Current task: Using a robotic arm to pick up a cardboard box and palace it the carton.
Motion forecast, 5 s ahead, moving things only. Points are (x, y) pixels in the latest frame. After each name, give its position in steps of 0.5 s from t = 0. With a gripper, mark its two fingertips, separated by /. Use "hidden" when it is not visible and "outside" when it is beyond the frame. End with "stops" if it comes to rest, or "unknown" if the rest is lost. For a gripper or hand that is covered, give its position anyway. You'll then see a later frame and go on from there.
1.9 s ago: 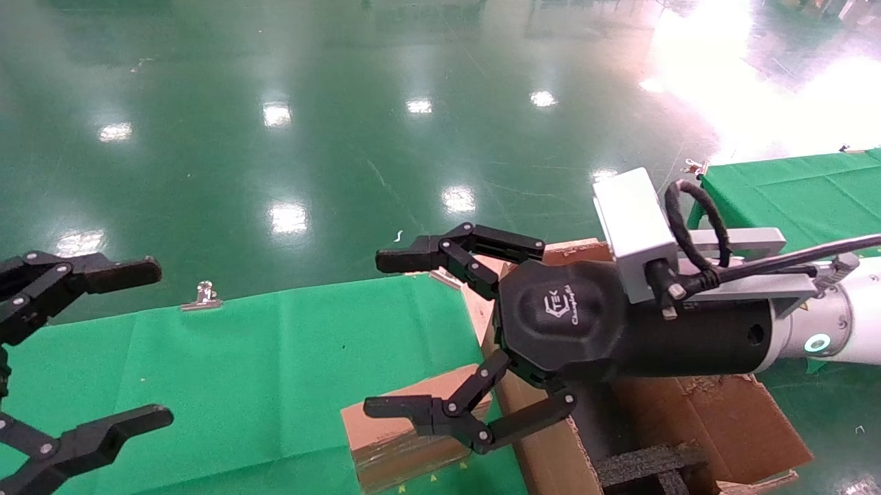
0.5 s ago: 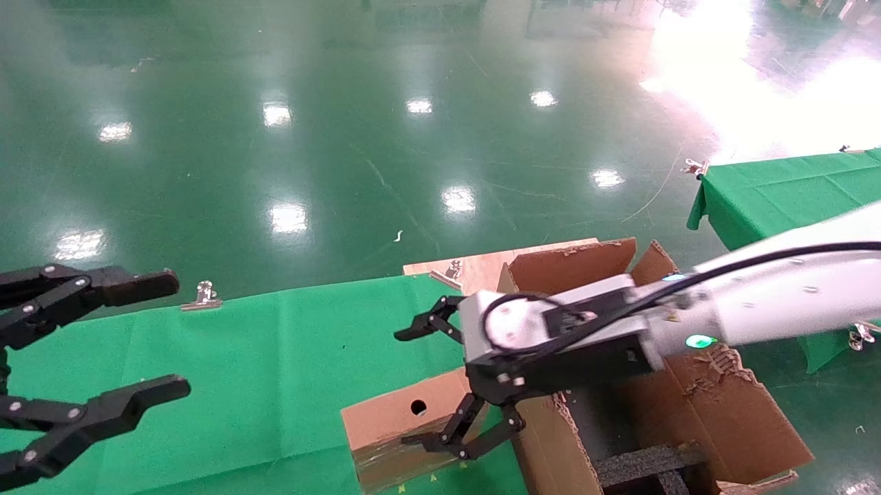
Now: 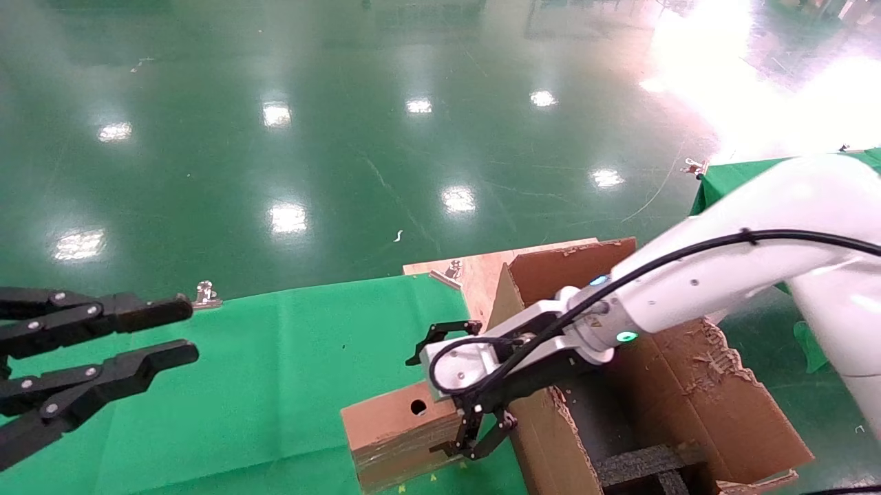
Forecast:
small brown cardboard box: (414, 428) (414, 428) (414, 428) (414, 428) (414, 425) (421, 292) (494, 232) (638, 247) (710, 270) (721, 284) (726, 301)
robot's left gripper: (81, 384)/(77, 333) (84, 366)/(83, 348) (82, 379)/(79, 337) (68, 412)/(63, 315) (49, 438)/(45, 302) stops
robot's right gripper: (433, 441)/(414, 373) (436, 438)/(410, 375) (433, 436)/(410, 379) (426, 428)/(411, 390) (423, 400)/(414, 374) (437, 270)/(430, 239) (509, 217)/(505, 185) (671, 218)/(673, 190) (734, 257)/(740, 232) (743, 261)/(755, 244) (759, 272)/(777, 267)

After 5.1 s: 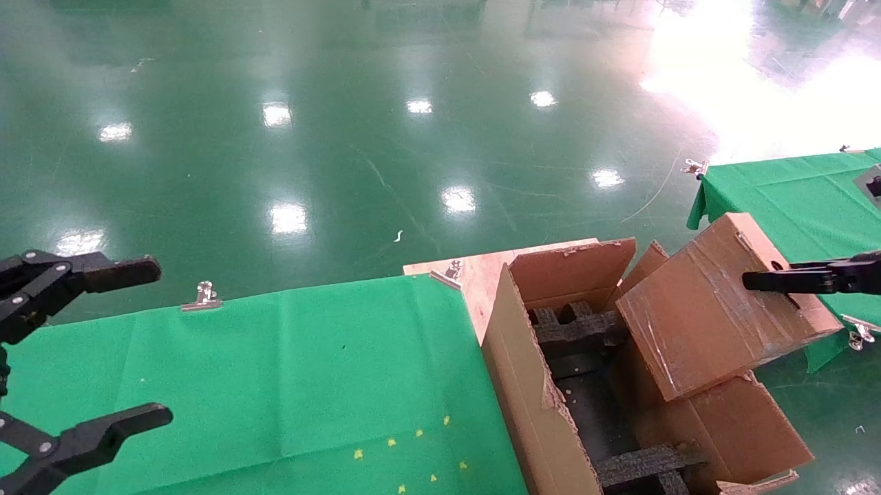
small brown cardboard box: (725, 305) (719, 318) (706, 325) (688, 338) (672, 347) (661, 358) (653, 366) (648, 372) (647, 371) (646, 371) (637, 404)
robot's right gripper: (758, 274)/(777, 270) (748, 289)/(767, 283) (726, 299)/(745, 292) (704, 313)/(723, 306) (682, 324)/(700, 317) (660, 336)/(677, 330) (647, 350)/(662, 344) (642, 361)/(652, 357) (639, 360)/(647, 356) (636, 356)/(651, 350) (625, 333)/(656, 320)

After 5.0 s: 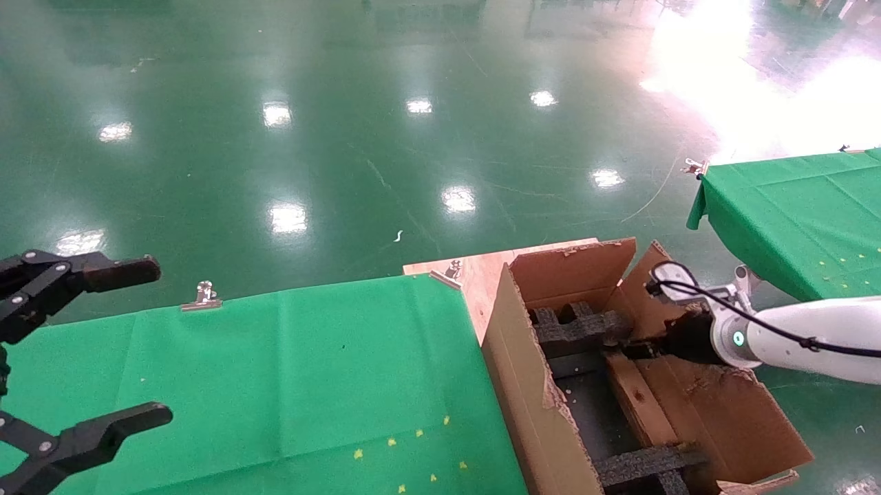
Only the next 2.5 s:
robot's right gripper: (625, 333)/(656, 320) (576, 248)/(616, 233) (544, 211)/(587, 193) (528, 230)/(569, 211) (470, 267)/(506, 238) (415, 305)/(444, 259)

